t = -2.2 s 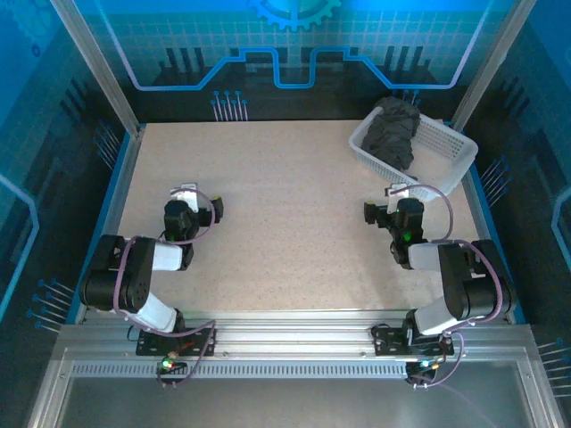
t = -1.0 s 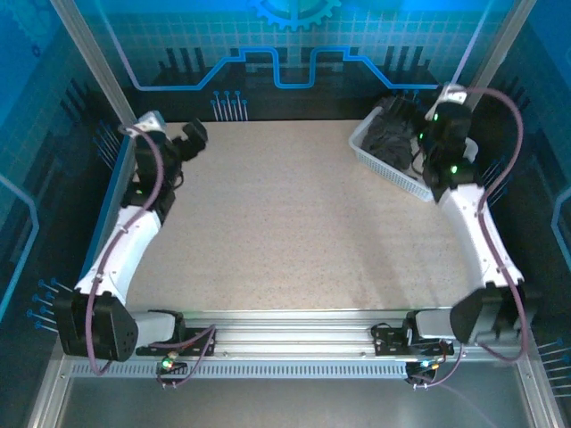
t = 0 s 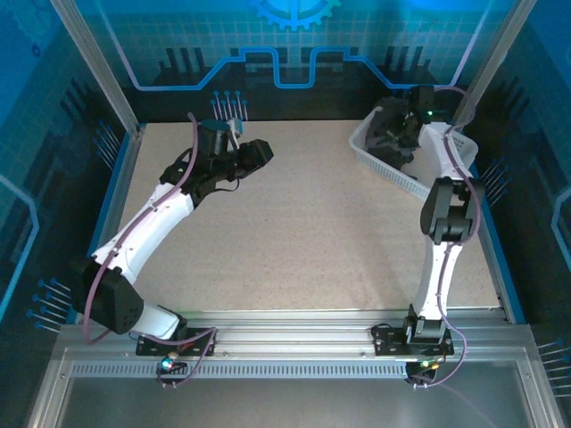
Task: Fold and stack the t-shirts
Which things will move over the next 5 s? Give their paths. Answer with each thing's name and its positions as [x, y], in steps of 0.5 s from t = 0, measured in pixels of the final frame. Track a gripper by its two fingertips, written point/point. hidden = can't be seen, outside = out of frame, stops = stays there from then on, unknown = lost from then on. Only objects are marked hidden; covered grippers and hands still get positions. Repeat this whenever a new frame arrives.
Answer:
dark gray t-shirt: [392, 133] [397, 89] [285, 180] [241, 216] [234, 220] [234, 220] [234, 220] [234, 220] [234, 219] [234, 219] [261, 217]
robot's left gripper: [260, 160]/[271, 152] [252, 163]/[263, 156] [184, 165]/[201, 153] [172, 215]/[190, 200] [180, 236]/[194, 218] [184, 234]/[197, 217] [186, 233]/[199, 216] [200, 218]/[212, 201] [209, 209]/[219, 193] stops
robot's right gripper: [393, 135]/[394, 135] [396, 17]/[397, 18] [232, 131]/[235, 130] [263, 209]/[280, 207] [284, 226]/[298, 229] [292, 223]/[306, 227] [293, 218]/[298, 221] [290, 220]/[302, 226] [291, 218]/[298, 222] [301, 219]/[301, 219] [348, 176]/[349, 176]

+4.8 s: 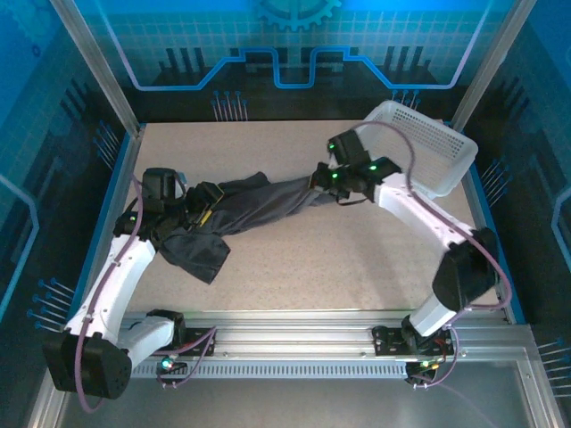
dark gray t-shirt: [243, 214] [280, 220] [300, 226] [307, 226] [300, 220] [291, 220] [283, 220] [275, 219] [275, 219] [275, 219] [279, 216]
white plastic basket: [413, 150] [413, 150] [413, 150] [413, 150] [413, 150] [413, 150] [413, 150] [413, 150] [416, 149] [430, 145] [430, 146]
robot's left gripper: [210, 210]/[221, 195] [210, 224]/[223, 209] [199, 242]/[211, 228] [221, 243]/[229, 233] [223, 175]/[223, 174] [147, 74]/[147, 73] [185, 227]/[189, 213] [188, 236]/[195, 222] [187, 247]/[196, 233] [208, 232]/[216, 220] [231, 207]/[240, 196]
robot's right gripper: [314, 185]/[314, 185] [391, 221]/[391, 222] [417, 246]/[418, 247] [415, 253]/[416, 253] [394, 176]/[394, 176] [399, 82]/[400, 82] [384, 228]/[394, 236] [355, 197]/[368, 201] [350, 158]/[358, 162] [350, 150]/[362, 156] [303, 208]/[317, 211]

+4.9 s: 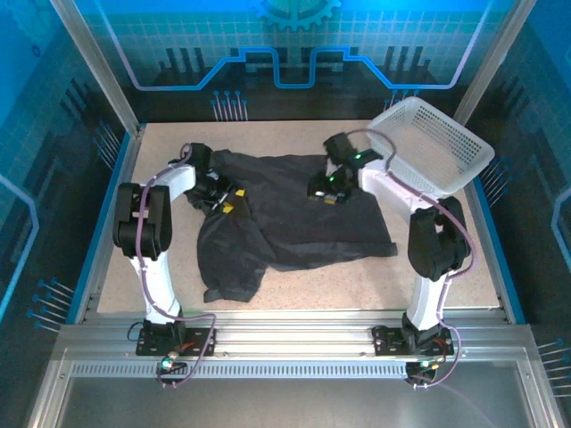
robot's left gripper: [232, 207]/[241, 196] [193, 239]/[203, 225] [191, 256]/[198, 245] [185, 255]/[192, 244] [211, 254]/[218, 243] [206, 243]/[214, 230] [219, 240]/[231, 229] [228, 241]/[234, 237] [209, 228]/[209, 228] [173, 232]/[173, 231] [168, 233]/[168, 233]
robot's right gripper: [311, 195]/[326, 199] [253, 230]/[265, 226] [261, 235]/[262, 234] [278, 220]/[278, 220] [295, 212]/[305, 210] [247, 271]/[257, 260] [275, 246]/[289, 240] [291, 231]/[305, 229] [334, 227]/[348, 231] [371, 247]/[384, 257] [367, 250]/[376, 257]

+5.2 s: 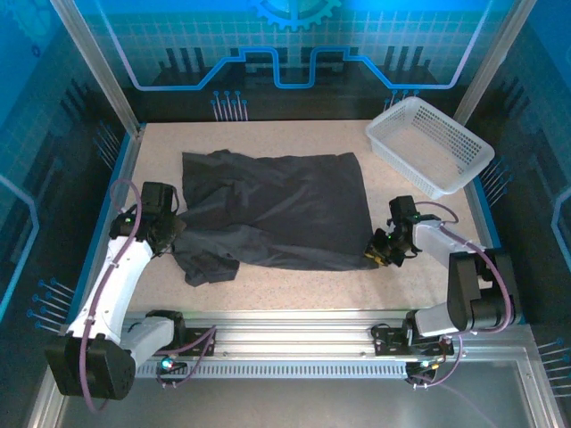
robot's left gripper: [168, 233]/[168, 233] [167, 238]/[168, 238] [159, 241]/[159, 241] [156, 244]/[157, 244] [157, 246]/[158, 245] stops
robot's right gripper: [368, 254]/[373, 258] [375, 226]/[375, 227] [382, 224]/[382, 224] [370, 260]/[381, 267] [361, 236]/[371, 242] [357, 238]/[366, 243] [358, 236]/[368, 240] [357, 235]/[365, 238] [356, 231]/[364, 234] [366, 268]/[372, 272] [357, 285]/[362, 290]

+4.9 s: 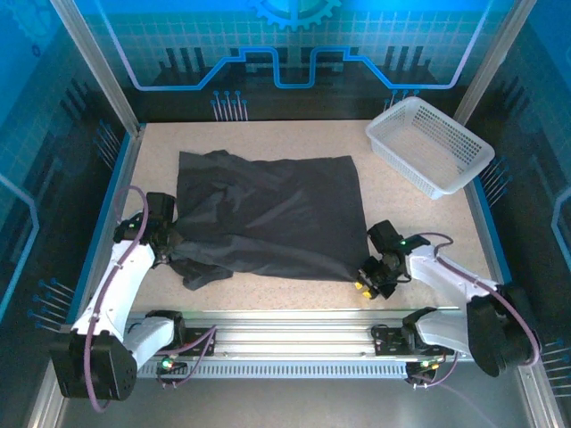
dark gray t-shirt: [269, 219] [268, 218] [268, 218] [268, 213] [267, 185] [266, 158] [259, 118] [242, 61] [253, 103] [270, 169] [273, 183]
robot's left gripper: [160, 248]/[161, 248] [162, 248]/[162, 248] [163, 248]/[163, 248] [165, 247]/[165, 247] [166, 146]/[166, 146] [100, 87]/[100, 86] [135, 82]/[135, 82] [85, 19]/[85, 18] [168, 200]/[170, 181] [198, 277]/[206, 262] [221, 292]/[230, 278]
robot's right gripper: [359, 287]/[363, 292] [357, 260]/[363, 266] [357, 263]/[365, 272] [359, 266]/[360, 267] [374, 126]/[375, 126] [423, 83]/[424, 84] [388, 58]/[388, 59] [396, 19]/[397, 20] [375, 183]/[384, 193] [364, 223]/[378, 232] [364, 227]/[378, 235]

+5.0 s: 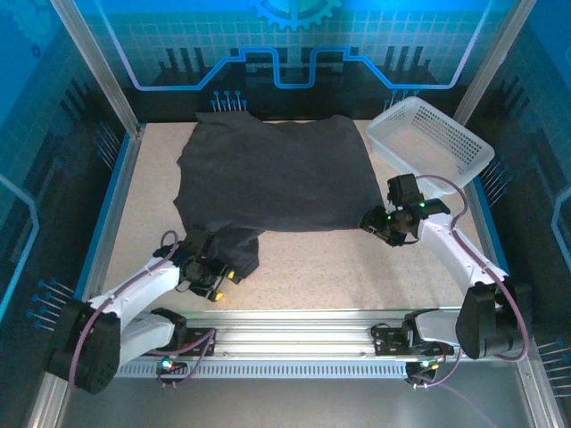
dark gray t-shirt: [273, 183] [273, 183] [273, 183] [273, 183] [273, 183] [262, 196] [260, 199] [260, 198] [260, 197] [260, 199] [260, 205]
robot's left gripper: [221, 292]/[230, 278] [227, 271]/[235, 258] [226, 266]/[231, 259] [226, 279]/[236, 267] [229, 275]/[229, 275] [195, 289]/[195, 288] [187, 290]/[188, 290] [185, 286]/[185, 286] [184, 286]/[184, 286] [181, 281]/[181, 281] [170, 280]/[170, 279]
robot's right gripper: [364, 227]/[378, 235] [366, 234]/[379, 242] [373, 230]/[386, 240] [373, 228]/[386, 237] [383, 226]/[395, 236] [378, 229]/[389, 240] [366, 246]/[376, 255] [371, 248]/[373, 250] [377, 238]/[377, 239] [367, 240]/[369, 242] [373, 235]/[385, 245]

